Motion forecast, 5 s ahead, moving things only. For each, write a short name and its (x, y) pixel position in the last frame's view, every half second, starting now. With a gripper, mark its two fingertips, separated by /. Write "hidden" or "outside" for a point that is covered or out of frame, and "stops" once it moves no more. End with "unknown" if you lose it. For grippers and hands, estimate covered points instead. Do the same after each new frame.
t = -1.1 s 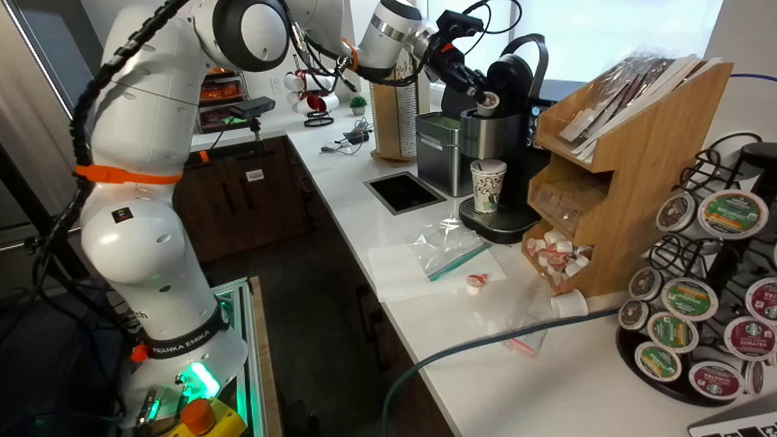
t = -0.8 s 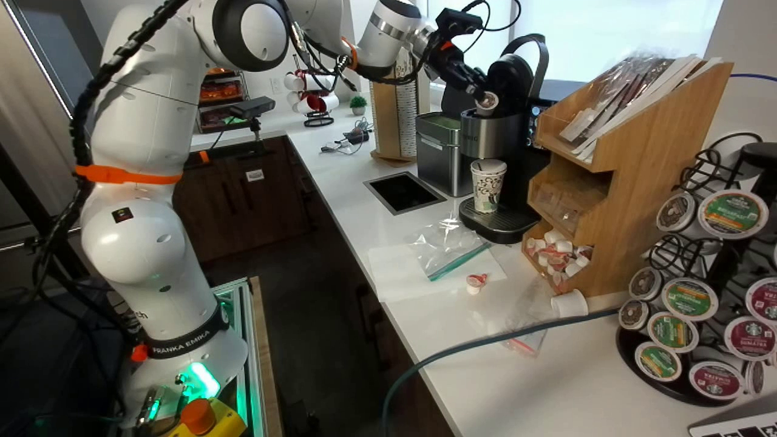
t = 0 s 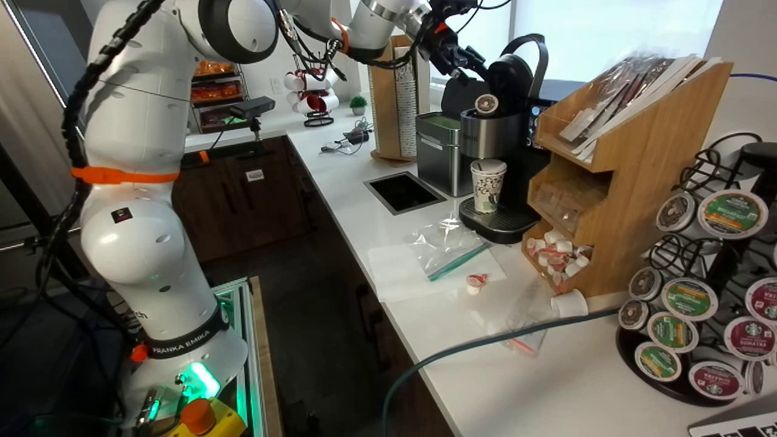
gripper: (491, 77)/(470, 81) (489, 65)/(472, 71) (488, 67)/(481, 74) (487, 65)/(482, 72) (491, 63)/(498, 71) (487, 69)/(490, 71) (481, 68)/(482, 68) (471, 77)/(471, 77) (468, 92)/(469, 92) (478, 92)/(478, 92) (478, 94)/(478, 94)

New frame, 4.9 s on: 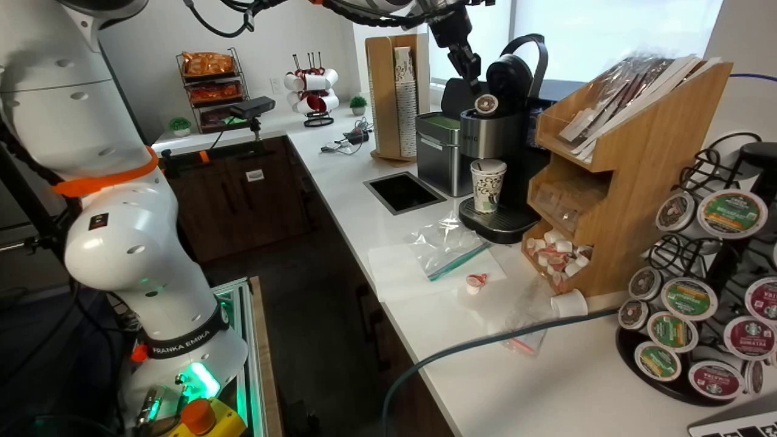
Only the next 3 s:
gripper: (478, 94)/(478, 94) (478, 97)/(478, 97) (484, 96)/(484, 97) (487, 99)/(487, 99) (480, 101)/(480, 101) (479, 99)/(479, 99) (472, 78)/(481, 80)

